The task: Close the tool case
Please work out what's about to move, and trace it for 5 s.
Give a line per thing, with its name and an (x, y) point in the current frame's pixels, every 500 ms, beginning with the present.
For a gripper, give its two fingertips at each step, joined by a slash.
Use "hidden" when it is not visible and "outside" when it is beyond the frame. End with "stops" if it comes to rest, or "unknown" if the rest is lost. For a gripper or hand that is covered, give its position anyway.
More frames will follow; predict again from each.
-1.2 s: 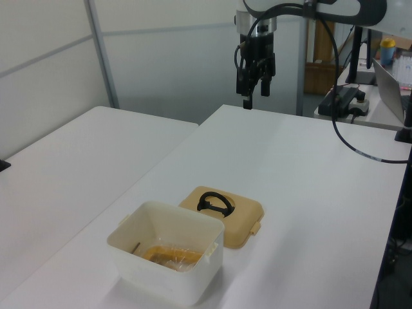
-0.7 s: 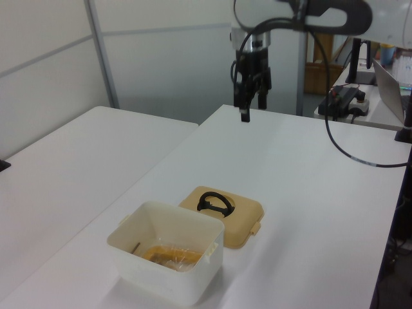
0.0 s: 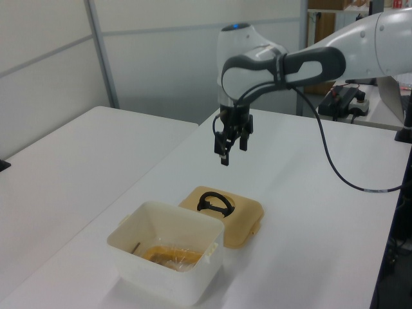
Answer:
tan tool case lid with black handle: (220, 216) (220, 216) (220, 216) (219, 216) (221, 214) (229, 194) (218, 177) (199, 179) (182, 201) (174, 222) (172, 232)
gripper: (243, 151)/(226, 165) (236, 172)/(219, 188) (225, 191)/(208, 209) (218, 195)/(206, 206) (211, 197)/(208, 199) (222, 174)/(220, 176) (216, 148)/(214, 150) (194, 153)/(191, 155) (175, 174)/(172, 176) (166, 199)/(163, 202) (166, 205)/(160, 212)

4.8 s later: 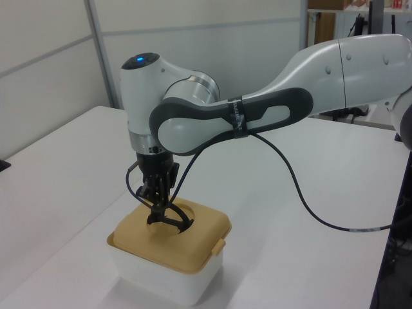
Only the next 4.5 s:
gripper: (164, 207)/(161, 210) (170, 200)/(156, 214) (178, 186)/(155, 209) (207, 150)/(186, 171) (236, 116)/(218, 133) (244, 109)/(225, 125) (245, 112)/(227, 128) (247, 110)/(228, 125) stops

